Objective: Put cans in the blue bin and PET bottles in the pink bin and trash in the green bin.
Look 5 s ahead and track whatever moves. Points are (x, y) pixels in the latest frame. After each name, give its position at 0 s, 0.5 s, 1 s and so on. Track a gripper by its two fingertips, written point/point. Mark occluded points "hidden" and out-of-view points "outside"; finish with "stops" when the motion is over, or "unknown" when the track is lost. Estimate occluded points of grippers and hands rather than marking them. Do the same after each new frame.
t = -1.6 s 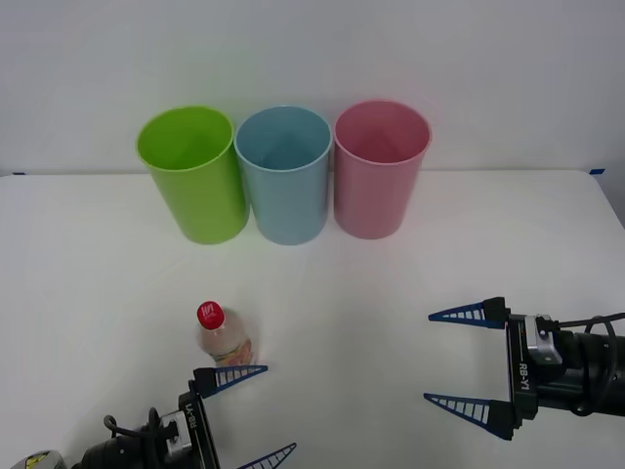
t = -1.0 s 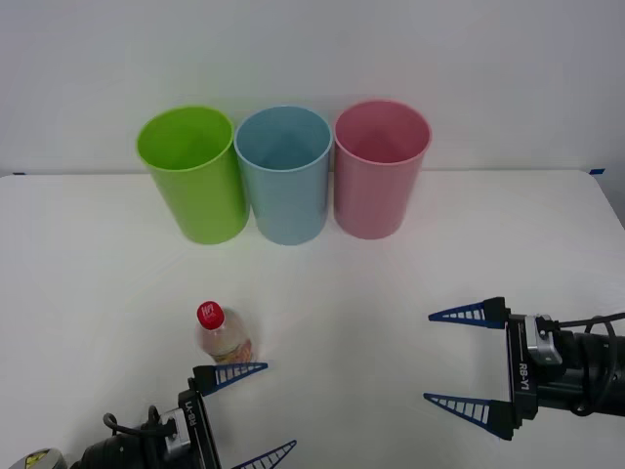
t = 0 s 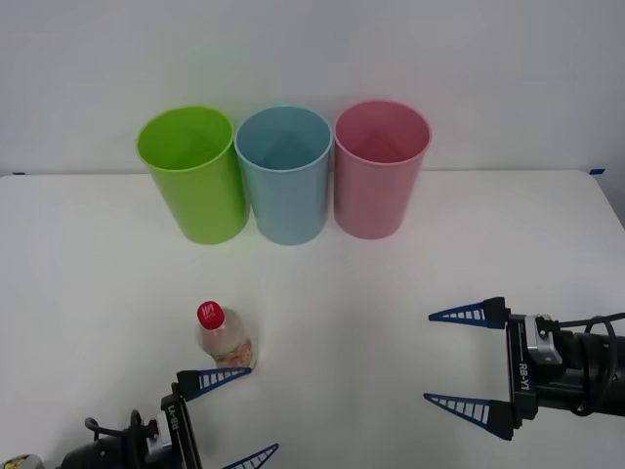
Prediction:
robot's left gripper: (275, 443)/(250, 373) (282, 442)/(256, 371) (277, 442)/(251, 372) (265, 447)/(239, 376) (245, 441)/(217, 374) (225, 433)/(196, 368) (199, 419)/(167, 358) (194, 418)/(162, 358) (205, 408)/(172, 350) (217, 394)/(184, 339) (240, 382)/(204, 330)

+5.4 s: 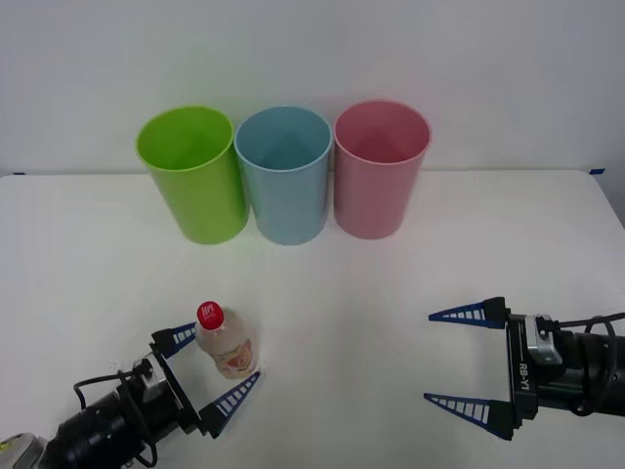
PET bottle with red cap: (227, 342) (227, 342) (228, 339) (229, 336) (228, 332) (225, 327) (221, 316) (216, 295) (220, 278) (236, 257) (225, 216)
robot's left gripper: (258, 371)/(222, 321) (274, 357)/(237, 309) (276, 354)/(239, 306) (260, 341)/(241, 316) (252, 331)/(243, 320) (247, 322)/(238, 311) (247, 314)/(237, 303) (238, 293)/(229, 282) (247, 278)/(237, 267) (264, 261)/(254, 249) (253, 218)/(241, 208)

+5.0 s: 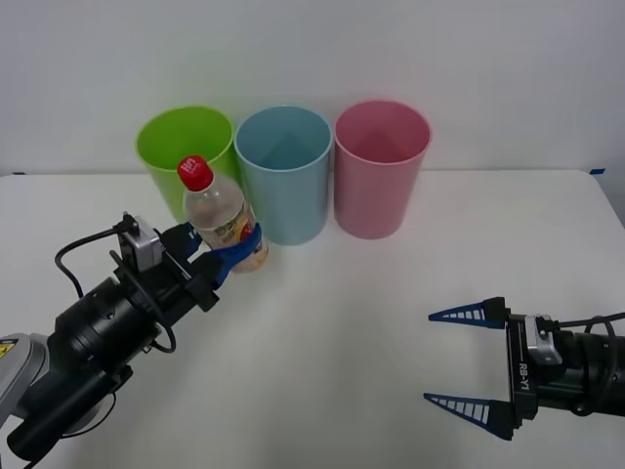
PET bottle with red cap: (225, 216) (259, 185) (290, 154) (305, 120) (322, 86) (338, 73) (349, 64) (361, 49) (373, 34) (389, 29) (398, 25)
robot's left gripper: (253, 218)/(241, 208) (288, 192)/(275, 182) (320, 156)/(306, 147) (329, 116)/(313, 110) (348, 85)/(330, 81) (365, 76)/(347, 71) (373, 66)/(355, 61) (378, 52)/(362, 47) (391, 40)/(375, 35) (405, 35)/(388, 30) (415, 36)/(399, 30)

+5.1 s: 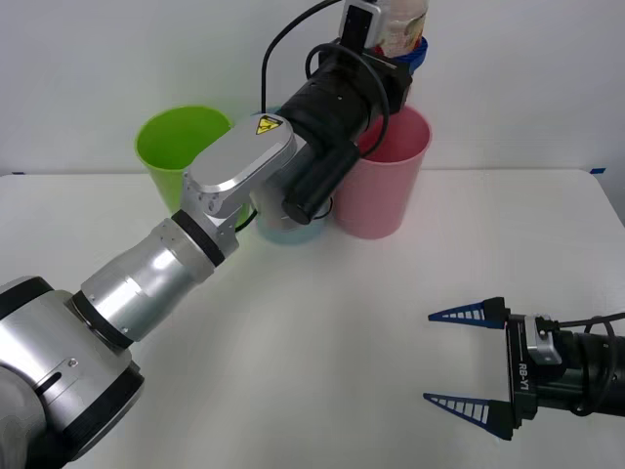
PET bottle with red cap: (399, 24) (406, 24) (409, 24) (400, 76) (385, 162) (381, 186) stops
robot's left gripper: (415, 34)/(399, 28) (422, 34)/(407, 28) (423, 35)/(408, 29) (424, 36)/(408, 29) (448, 46)/(387, 22) (449, 47)/(384, 23) (443, 49)/(378, 28) (427, 54)/(363, 35) (402, 62)/(338, 44) (376, 77)/(314, 57) (348, 99)/(288, 75)

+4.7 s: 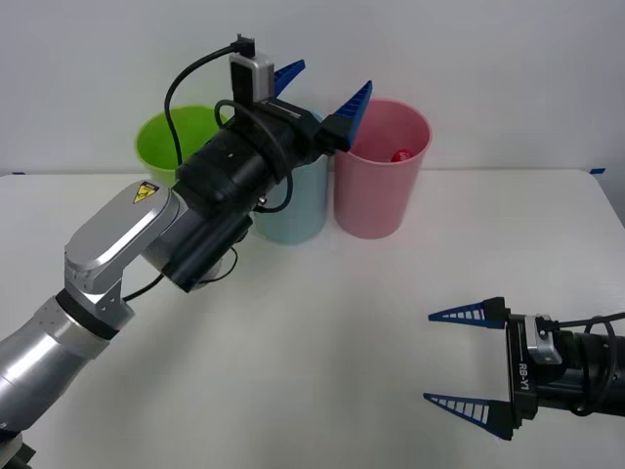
robot's left gripper: (369, 83)/(307, 63) (335, 109)/(275, 83) (299, 149)/(241, 115) (274, 212)/(219, 167) (255, 263)/(206, 210) (218, 307)/(177, 252) (193, 339)/(157, 284) (170, 359)/(137, 305) (157, 384)/(131, 326) (165, 380)/(141, 322) (163, 384)/(139, 326)

